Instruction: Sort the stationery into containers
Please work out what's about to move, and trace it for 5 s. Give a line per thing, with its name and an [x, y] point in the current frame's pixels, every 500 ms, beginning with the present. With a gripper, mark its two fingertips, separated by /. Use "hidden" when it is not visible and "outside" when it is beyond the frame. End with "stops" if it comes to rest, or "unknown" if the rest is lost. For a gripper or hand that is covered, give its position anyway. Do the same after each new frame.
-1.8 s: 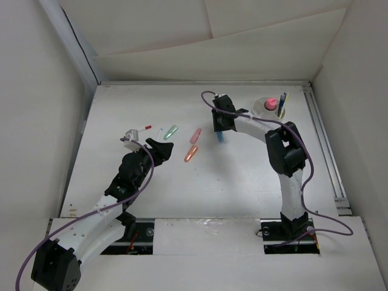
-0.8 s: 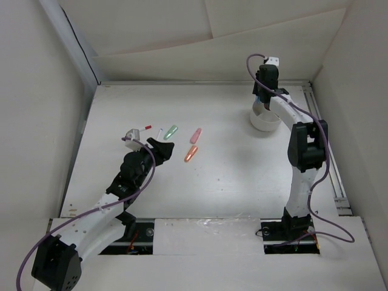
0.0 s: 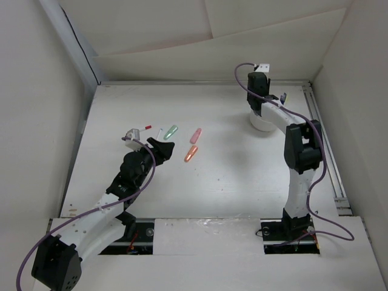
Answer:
pink translucent highlighter: [196, 136] [196, 136] [196, 136] [196, 135] [197, 134] [199, 133] [218, 118] [245, 93] hidden hidden hidden
robot's right gripper: [255, 94]/[263, 94] [251, 87]/[251, 87] [191, 135]/[203, 131] [189, 134]/[202, 131] [192, 130]/[199, 129] [196, 127]/[199, 127] [209, 112]/[213, 112] [258, 79]/[262, 80] [263, 84]/[267, 85] [259, 91]/[262, 91] [261, 95]/[265, 95]

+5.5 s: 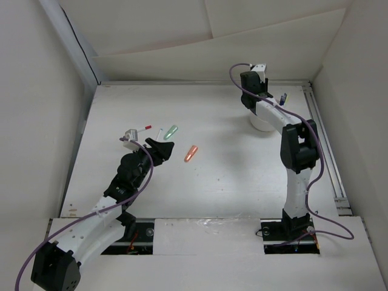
orange translucent highlighter: [191, 153] [191, 153] [191, 153] [191, 153] [190, 153] [190, 153] [192, 153] [212, 135] [241, 105] hidden hidden
robot's right gripper: [259, 95]/[266, 95] [233, 94]/[233, 94] [191, 138]/[204, 134] [187, 155]/[198, 151] [183, 153]/[194, 150] [186, 147]/[194, 144] [188, 145]/[193, 144] [203, 130]/[207, 129] [256, 82]/[261, 82] [263, 87]/[268, 87] [265, 89]/[270, 89]

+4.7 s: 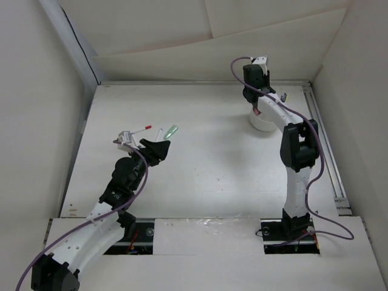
green translucent highlighter: [170, 132] [170, 132] [170, 132] [170, 132] [170, 132] [170, 132] [171, 133] [173, 134] [177, 135] [184, 135] [184, 135]
robot's left gripper: [160, 144]/[168, 140] [160, 144]/[168, 140] [160, 144]/[169, 141] [161, 144]/[169, 141] [157, 143]/[166, 140] [151, 143]/[159, 139] [153, 144]/[161, 140] stops
robot's right gripper: [265, 88]/[270, 88] [263, 89]/[268, 89] [261, 91]/[267, 90] [251, 90]/[258, 89] [191, 104]/[191, 104] [173, 130]/[185, 127] [166, 130]/[178, 127] [170, 127]/[174, 126] [184, 127]/[185, 127] [191, 129]/[199, 125] [194, 137]/[194, 137]

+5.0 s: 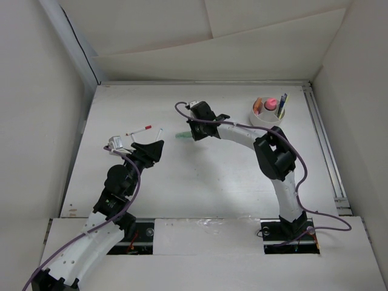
green translucent highlighter: [184, 135] [184, 133] [182, 131] [182, 131] [181, 130] [179, 133] [184, 135] [209, 116] hidden hidden hidden
robot's right gripper: [194, 137]/[194, 137] [191, 133]/[191, 133] [186, 128]/[197, 125] [179, 132]/[190, 129] [176, 126]/[186, 124] [177, 128]/[186, 126] [181, 129]/[186, 127] [198, 122]/[203, 120] [257, 81]/[262, 81] [262, 88]/[267, 88] [258, 94]/[263, 94]

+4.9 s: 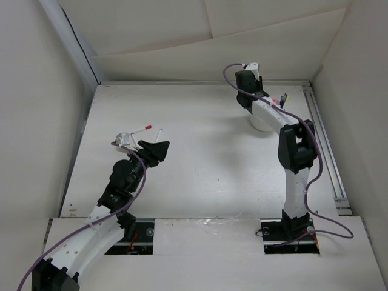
robot's left gripper: [159, 145]/[167, 141] [159, 145]/[168, 141] [160, 144]/[168, 141] [159, 146]/[168, 142] [157, 140]/[166, 134] [158, 141]/[159, 140] [139, 138]/[144, 133] [141, 143]/[148, 139] [143, 144]/[149, 140] [154, 150]/[166, 142] [153, 143]/[163, 139]
robot's right gripper: [258, 94]/[263, 93] [259, 99]/[264, 98] [253, 99]/[263, 98] [237, 98]/[237, 98] [215, 130]/[215, 130] [210, 131]/[210, 131] [169, 142]/[179, 137] [150, 141]/[161, 137] [172, 139]/[182, 137] [216, 116]/[216, 116] [217, 130]/[222, 128]

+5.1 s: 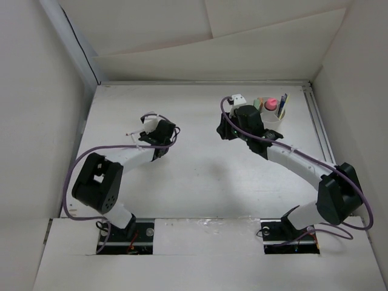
white marker with blue cap: hidden hidden hidden hidden hidden hidden hidden [191, 129] [196, 130] [197, 133] [198, 133]
robot's left gripper: [153, 146]/[163, 142] [148, 148]/[159, 143] [153, 148]/[161, 146] [155, 147]/[159, 146] [155, 147]/[159, 146] [159, 147]/[161, 146] [173, 141]/[175, 140] [187, 139]/[189, 139] [191, 140]/[193, 140] [192, 142]/[194, 143] [192, 142]/[195, 142]
robot's right gripper: [217, 129]/[222, 128] [217, 129]/[222, 128] [217, 129]/[222, 128] [216, 130]/[223, 128] [216, 128]/[224, 126] [214, 129]/[228, 125] [208, 135]/[220, 131] [202, 129]/[211, 125] [195, 126]/[201, 123] [194, 122]/[196, 121] [193, 121]/[194, 121]

